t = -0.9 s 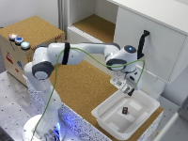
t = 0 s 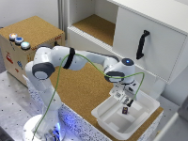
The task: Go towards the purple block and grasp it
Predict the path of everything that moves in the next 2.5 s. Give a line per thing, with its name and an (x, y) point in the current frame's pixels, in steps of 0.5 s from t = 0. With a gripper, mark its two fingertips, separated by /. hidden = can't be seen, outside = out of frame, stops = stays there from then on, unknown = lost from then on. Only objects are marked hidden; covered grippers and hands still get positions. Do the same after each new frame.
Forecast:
gripper: (132, 100)/(122, 94) (130, 100)/(118, 97) (130, 104)/(118, 103) (133, 105)/(121, 105) (134, 107)/(122, 106) (133, 109)/(121, 107)

